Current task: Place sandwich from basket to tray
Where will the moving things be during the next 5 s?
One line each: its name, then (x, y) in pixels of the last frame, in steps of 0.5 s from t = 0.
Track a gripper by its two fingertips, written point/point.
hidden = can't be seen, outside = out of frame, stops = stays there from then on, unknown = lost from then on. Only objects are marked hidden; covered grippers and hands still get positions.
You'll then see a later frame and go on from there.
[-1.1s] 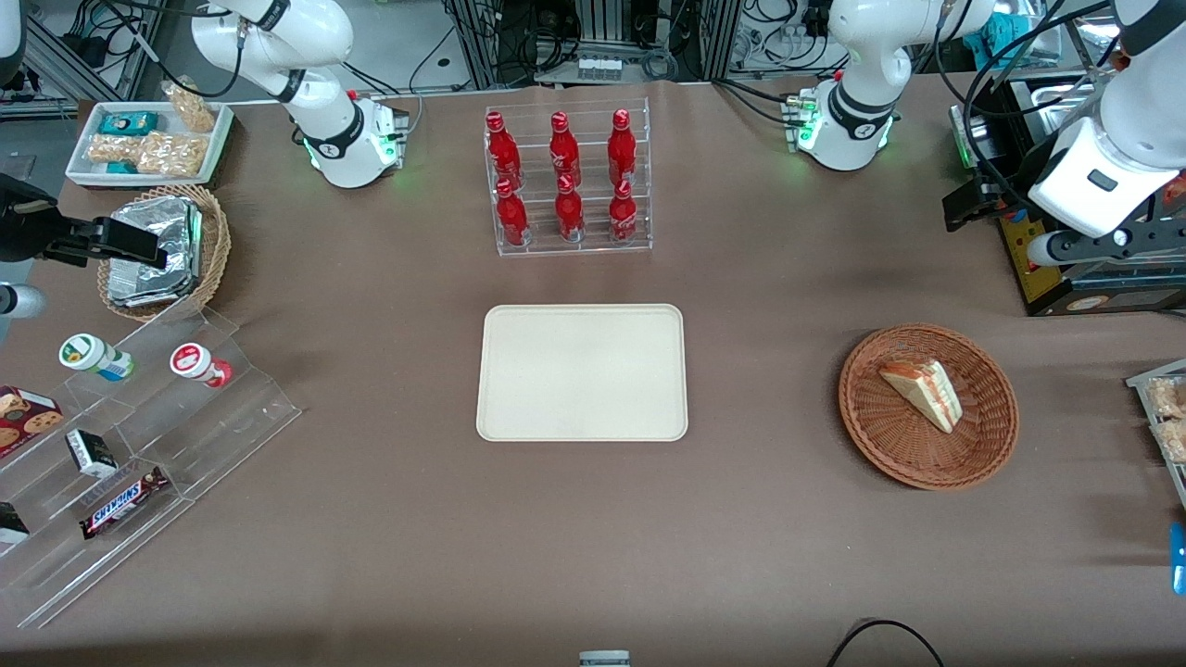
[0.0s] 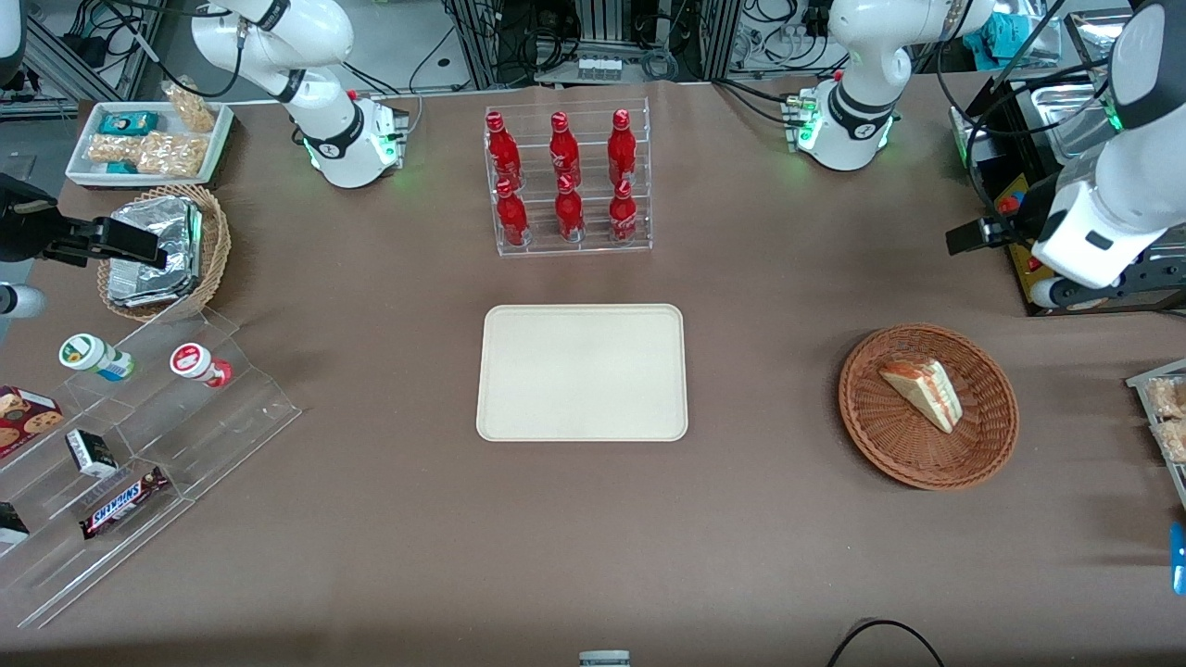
triangular sandwich: (925, 393) (925, 393) (925, 393) (925, 393) (923, 393) (920, 392) (917, 391) (834, 377) (697, 359) (618, 356) (596, 347)
gripper: (953, 247)/(1022, 231) (943, 309)/(1001, 288) (927, 349)/(974, 323) (909, 375)/(950, 349) (902, 387)/(940, 359) (907, 385)/(929, 366) (920, 382)/(928, 375) (830, 356)/(842, 352) (687, 324)/(700, 323) (609, 330)/(624, 328) (584, 321)/(605, 319)

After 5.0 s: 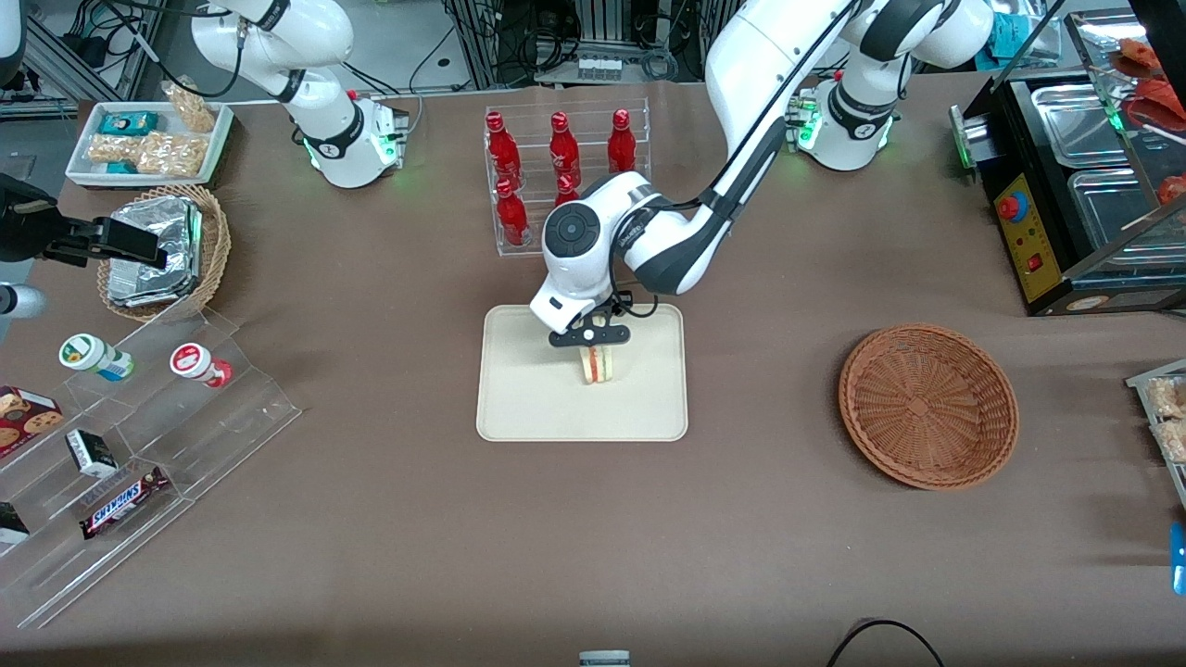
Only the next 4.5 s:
gripper: (584, 321)/(605, 319) (574, 322)/(611, 319) (568, 326)/(617, 321) (641, 328)/(696, 313) (820, 286)/(887, 271) (942, 228)/(1016, 213) (952, 224)/(1027, 208) (982, 218)/(1056, 200) stops

